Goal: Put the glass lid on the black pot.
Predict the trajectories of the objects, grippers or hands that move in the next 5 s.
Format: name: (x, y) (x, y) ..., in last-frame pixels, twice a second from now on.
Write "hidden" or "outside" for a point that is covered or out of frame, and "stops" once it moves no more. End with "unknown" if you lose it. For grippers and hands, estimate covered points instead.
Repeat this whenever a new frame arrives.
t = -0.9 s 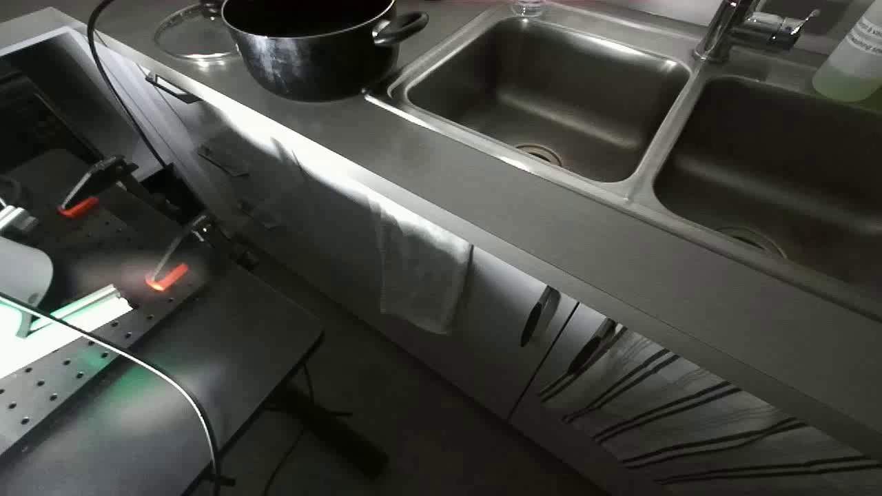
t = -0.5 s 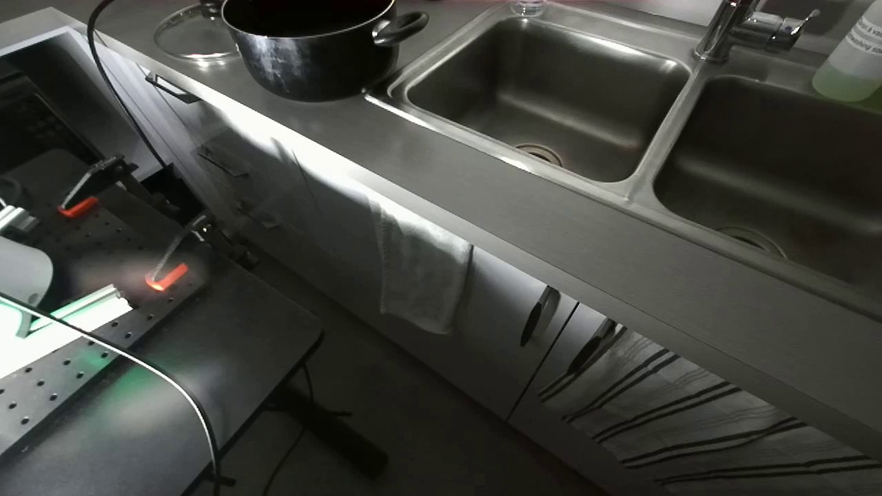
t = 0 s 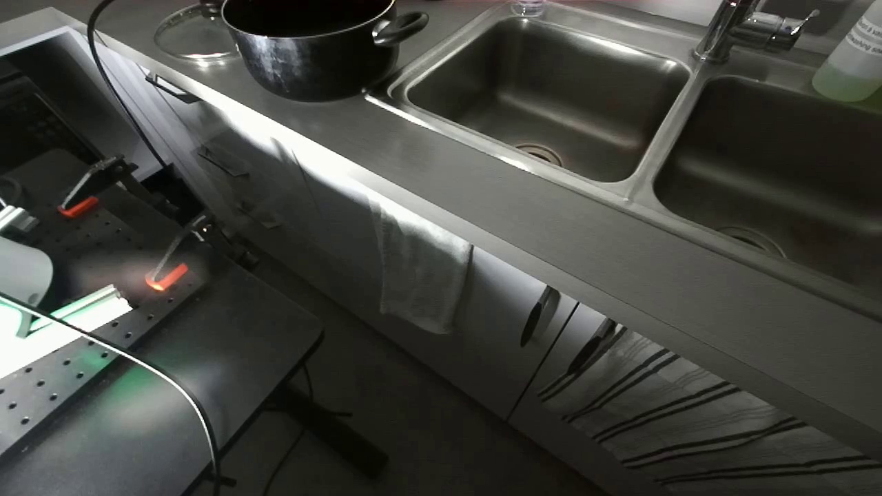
glass lid: (205, 32) (205, 32) (205, 32) (205, 32) (205, 32) (205, 32) (205, 32) (204, 32) (197, 30) (157, 2) hidden

